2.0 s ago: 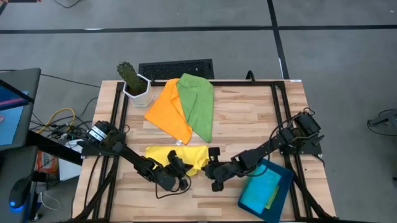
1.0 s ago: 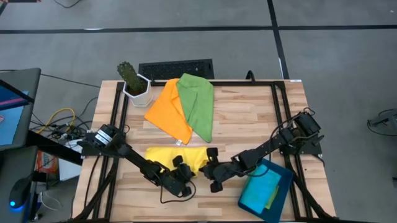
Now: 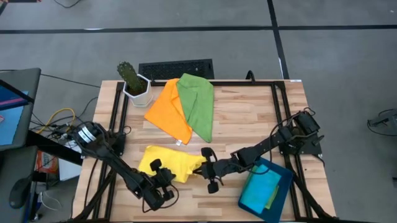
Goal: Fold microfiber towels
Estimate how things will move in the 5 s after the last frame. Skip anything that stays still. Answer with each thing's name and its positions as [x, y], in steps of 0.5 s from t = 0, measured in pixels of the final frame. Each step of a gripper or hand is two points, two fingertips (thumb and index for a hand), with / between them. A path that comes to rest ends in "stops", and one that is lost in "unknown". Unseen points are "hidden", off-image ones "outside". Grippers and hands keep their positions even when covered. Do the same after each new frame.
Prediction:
robot's right gripper: [192, 173]/[192, 172] [187, 180]/[186, 179] [179, 183]/[179, 182] [181, 182]/[181, 181] [180, 189]/[180, 188] [179, 186]/[179, 186] [179, 184]/[179, 183] [180, 183]/[179, 181] [180, 183]/[178, 178] [199, 184]/[197, 178] [197, 181]/[196, 175]

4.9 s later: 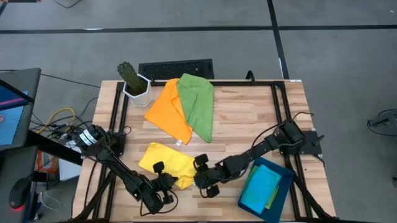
human hand: outside outside outside outside [360, 100]/[359, 105] [355, 92]/[356, 97] outside outside outside outside outside
robot's right gripper: [198, 180]/[196, 175] [197, 180]/[196, 177] [199, 179]/[198, 177] [199, 180]/[199, 177] [198, 180]/[197, 174] [199, 181]/[198, 175] [201, 177]/[200, 175] [205, 179]/[205, 177] [202, 183]/[201, 177] [188, 184]/[187, 179] [187, 185]/[185, 180]

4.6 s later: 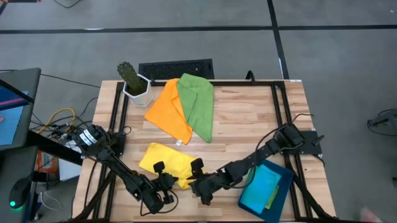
robot's left gripper: [178, 178]/[178, 178] [179, 179]/[179, 179] [179, 179]/[179, 179] [180, 178]/[180, 178] [180, 178]/[180, 178] [180, 178]/[180, 178] [180, 178]/[180, 178] [181, 180]/[181, 180] [183, 182]/[183, 182] [184, 188]/[184, 188] [183, 186]/[183, 186]
robot's right gripper: [188, 184]/[186, 179] [187, 185]/[185, 180] [186, 186]/[185, 182] [186, 188]/[185, 184] [186, 185]/[185, 181] [187, 183]/[186, 182] [186, 189]/[185, 188] [185, 190]/[184, 186] [191, 184]/[190, 179] [193, 182]/[192, 179] [201, 182]/[200, 178]

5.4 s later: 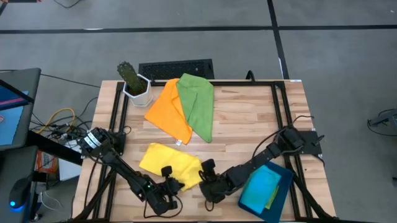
robot's left gripper: [184, 185]/[184, 185] [184, 185]/[184, 185] [182, 184]/[182, 184] [179, 184]/[179, 184] [177, 183]/[177, 183] [177, 180]/[177, 180] [178, 173]/[178, 173] [172, 170]/[172, 170] [173, 173]/[173, 173] [174, 168]/[174, 168] [169, 164]/[169, 164]
robot's right gripper: [205, 183]/[202, 175] [203, 180]/[203, 179] [197, 173]/[197, 173] [190, 164]/[189, 164] [181, 160]/[181, 159] [176, 158]/[176, 156] [177, 158]/[176, 151] [180, 177]/[180, 173] [190, 183]/[190, 179] [186, 184]/[186, 180] [179, 183]/[179, 179]

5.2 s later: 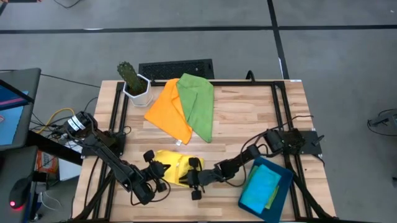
robot's left gripper: [170, 166]/[170, 166] [172, 167]/[172, 167] [177, 172]/[177, 172] [185, 181]/[185, 181] [184, 181]/[184, 181] [186, 179]/[186, 179] [174, 174]/[174, 174] [156, 174]/[156, 174] [156, 176]/[156, 176] [146, 176]/[147, 176] [146, 174]/[150, 176]
robot's right gripper: [179, 182]/[179, 179] [182, 164]/[182, 160] [182, 164]/[182, 160] [193, 163]/[194, 160] [190, 178]/[190, 174] [194, 184]/[194, 181] [192, 184]/[192, 180] [177, 182]/[177, 178] [174, 185]/[174, 182] stops

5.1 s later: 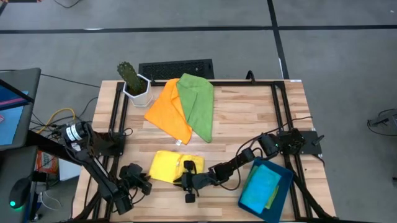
yellow microfiber towel: [177, 169] [177, 168] [178, 168] [180, 168] [183, 168] [186, 169] [188, 170] [189, 170] [190, 171] stops
robot's left gripper: [147, 173]/[151, 176] [151, 173]/[152, 173] [155, 174]/[155, 174] [156, 171]/[156, 171] [175, 173]/[175, 173] [184, 179]/[184, 179] [186, 179]/[186, 179] [189, 182]/[189, 182] [192, 181]/[192, 181] [195, 178]/[195, 178] [199, 182]/[199, 182]
robot's right gripper: [174, 184]/[173, 181] [171, 182]/[171, 179] [175, 175]/[176, 172] [174, 175]/[174, 172] [187, 174]/[188, 171] [186, 173]/[187, 169] [186, 173]/[187, 170] [186, 164]/[187, 161] [190, 161]/[191, 158] [202, 158]/[203, 156] [203, 160]/[204, 157]

